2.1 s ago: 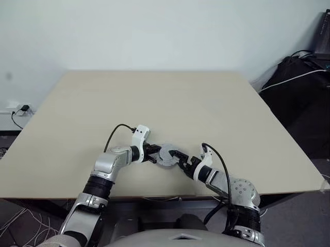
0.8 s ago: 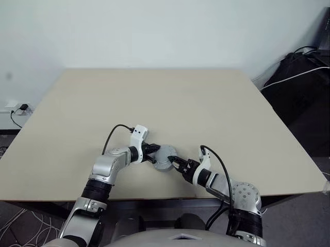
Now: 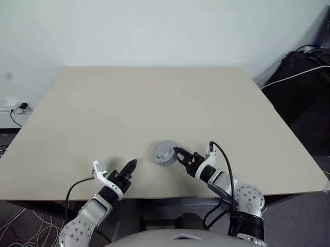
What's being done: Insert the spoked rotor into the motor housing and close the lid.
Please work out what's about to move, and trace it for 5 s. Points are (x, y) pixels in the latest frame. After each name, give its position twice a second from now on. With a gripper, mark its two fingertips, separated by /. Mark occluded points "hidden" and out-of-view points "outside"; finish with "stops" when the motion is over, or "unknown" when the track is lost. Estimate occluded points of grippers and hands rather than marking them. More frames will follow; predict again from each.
left gripper: (137, 159)/(134, 165) (137, 163)/(134, 168) (145, 153)/(142, 160) (145, 142)/(143, 150) (156, 138)/(152, 145) (160, 144)/(156, 151) (161, 148)/(157, 154) (161, 149)/(158, 155) (160, 149)/(156, 155) (158, 149)/(155, 155) (156, 148)/(153, 154)
right gripper: (173, 148)/(176, 154) (170, 138)/(172, 146) (173, 148)/(176, 154) (175, 156)/(177, 160) (177, 154)/(179, 159) (177, 155)/(180, 160) (178, 154)/(181, 160) (182, 156)/(184, 161) (175, 151)/(178, 158) (168, 152)/(173, 159) (163, 154)/(167, 162)

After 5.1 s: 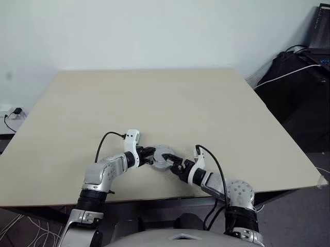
gray round motor housing with lid: (162, 157) (161, 158) (161, 158) (161, 152) (160, 144) (154, 144) (155, 146) (155, 148) (152, 149) (151, 149) (146, 147)
left gripper: (156, 148)/(153, 154) (156, 148)/(153, 154) (156, 139)/(152, 146) (142, 141)/(140, 149) (132, 152)/(131, 161) (138, 148)/(142, 160) (141, 140)/(146, 154) (143, 143)/(147, 157) (146, 146)/(148, 159) (146, 143)/(146, 154) (142, 142)/(141, 153)
right gripper: (161, 154)/(166, 162) (161, 163)/(164, 168) (162, 162)/(165, 167) (164, 156)/(167, 162) (164, 149)/(167, 155) (158, 149)/(161, 156) (157, 152)/(160, 159) (156, 155)/(159, 161) (154, 156)/(157, 162) (154, 156)/(156, 162) (156, 152)/(159, 159)

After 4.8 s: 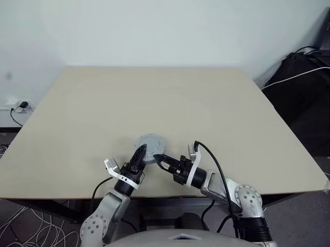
gray round motor housing with lid: (150, 149) (139, 145) (113, 135) (120, 125) (118, 125) (115, 129) stops
left gripper: (146, 144)/(145, 154) (135, 140)/(135, 150) (109, 132)/(110, 140) (117, 120)/(117, 129) (116, 118)/(115, 128) (112, 127)/(112, 136) (118, 147)/(110, 153) (125, 155)/(106, 157) (126, 154)/(105, 154) stops
right gripper: (153, 155)/(156, 162) (160, 147)/(165, 156) (165, 159)/(180, 148) (167, 165)/(181, 149) (166, 166)/(181, 152) (166, 167)/(180, 154) (167, 164)/(182, 153) (176, 159)/(194, 151) (185, 157)/(205, 150) (188, 155)/(208, 149) (187, 154)/(208, 149)

